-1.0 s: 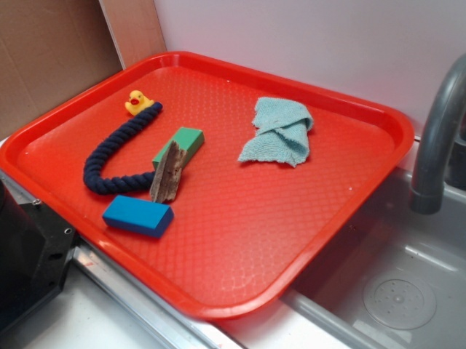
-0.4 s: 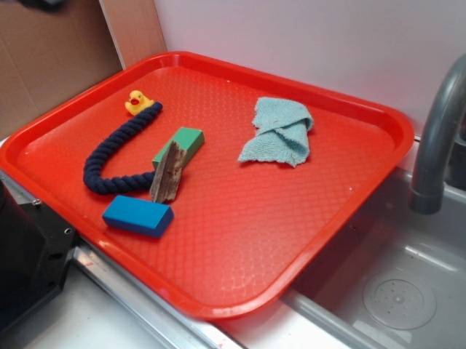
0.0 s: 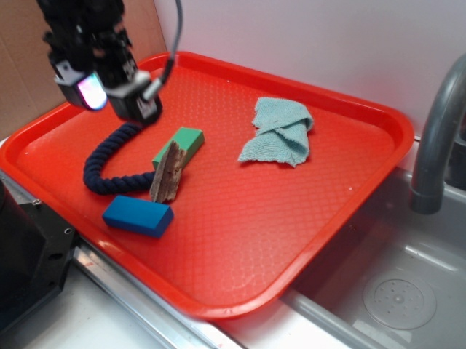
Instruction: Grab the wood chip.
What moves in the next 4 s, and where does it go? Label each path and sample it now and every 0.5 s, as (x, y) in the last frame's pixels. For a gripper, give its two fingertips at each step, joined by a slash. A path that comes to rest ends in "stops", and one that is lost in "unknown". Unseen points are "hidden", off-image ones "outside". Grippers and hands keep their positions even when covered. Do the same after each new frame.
brown wood chip: (167, 173) (169, 175) (179, 185) (165, 184) (162, 184) (162, 184) (160, 186) (152, 188) (135, 180)
green block: (179, 150) (186, 146) (221, 127) (224, 121) stops
blue block: (138, 216) (137, 216) (137, 217) (130, 222) (128, 223) (128, 223) (127, 224) (124, 225) (119, 221)
navy rope: (119, 154) (119, 154) (120, 155) (112, 155) (111, 155) stops
robot's right gripper: (111, 111)/(154, 120) (148, 159)/(181, 190) (177, 176)/(205, 205) (147, 130)/(156, 142) (122, 60)/(132, 67) (157, 138)/(183, 158) (164, 171)/(191, 200) (169, 185)/(186, 203) (143, 127)/(153, 141)

